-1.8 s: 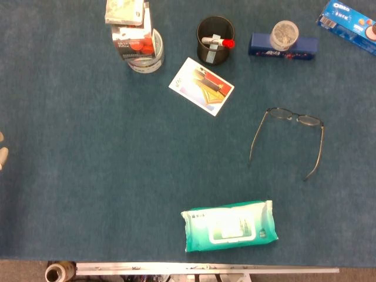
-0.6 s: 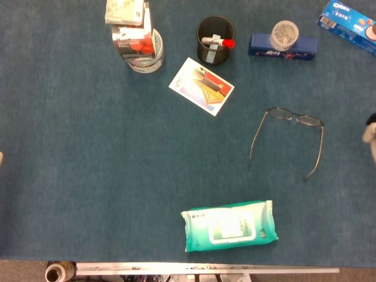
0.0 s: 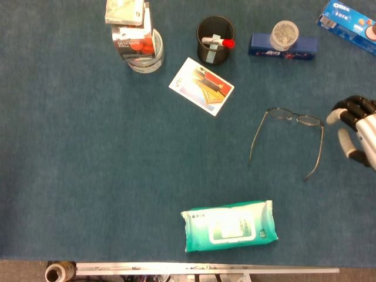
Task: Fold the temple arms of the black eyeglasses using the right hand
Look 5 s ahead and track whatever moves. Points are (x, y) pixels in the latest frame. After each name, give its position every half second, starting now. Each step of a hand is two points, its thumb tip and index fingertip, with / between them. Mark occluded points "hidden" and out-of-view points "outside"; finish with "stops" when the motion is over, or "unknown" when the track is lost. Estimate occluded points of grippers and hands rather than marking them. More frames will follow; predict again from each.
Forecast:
black eyeglasses: (289, 134) (289, 134) (289, 134) (289, 134) (289, 134) (290, 133) (291, 130) (293, 118) (295, 113) (296, 110) (297, 108)
right robot hand: (342, 131)/(328, 122) (326, 130)/(311, 120) (310, 130)/(295, 120) (305, 136)/(291, 126) (301, 139)/(287, 130) (300, 137)/(286, 128) (305, 130)/(292, 122) (313, 123)/(299, 116) (323, 117)/(309, 107) (329, 118)/(314, 106) (349, 112)/(334, 92)

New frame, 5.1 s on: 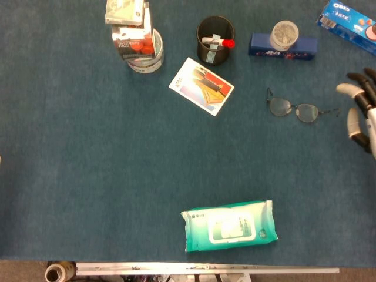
right robot hand: (353, 110)/(338, 88) (365, 99)/(364, 59) (355, 99)/(355, 59) (350, 100)/(350, 60) (342, 99)/(341, 60) (332, 97)/(330, 58) (325, 96)/(322, 57) (319, 97)/(315, 58) (313, 98)/(310, 59) (310, 101)/(308, 59) (309, 103)/(307, 59)

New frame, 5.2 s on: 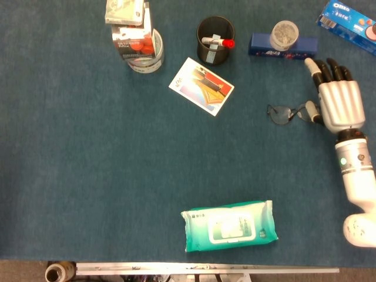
black eyeglasses: (293, 114) (295, 115) (301, 118) (306, 120) (311, 121) stops
right robot hand: (308, 103)/(307, 60) (307, 105)/(305, 62) (308, 109)/(306, 62) (310, 111)/(308, 64) (313, 114)/(310, 66) (311, 116)/(309, 65) (300, 124)/(298, 71) (277, 117)/(270, 66) (275, 113)/(266, 62) (284, 110)/(278, 61) (296, 105)/(290, 60)

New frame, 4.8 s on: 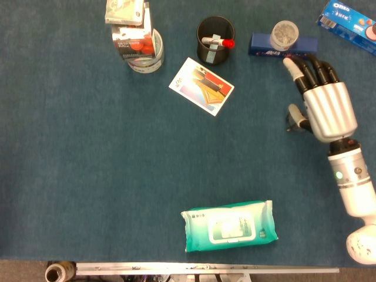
right robot hand: (291, 106)/(286, 60) (303, 104)/(298, 59) (315, 100)/(311, 58) (324, 100)/(319, 61) (330, 100)/(324, 62) (330, 106)/(327, 62) (336, 106)/(333, 60) (335, 108)/(330, 63) (334, 110)/(328, 67) (335, 113)/(328, 70) (335, 114)/(329, 70)

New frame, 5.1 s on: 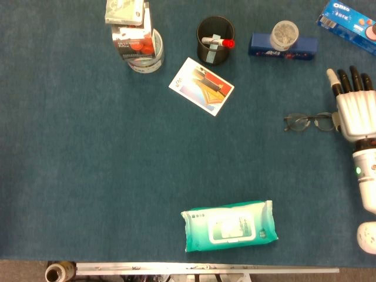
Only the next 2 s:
right robot hand: (335, 114)/(329, 70) (341, 112)/(338, 66) outside outside outside

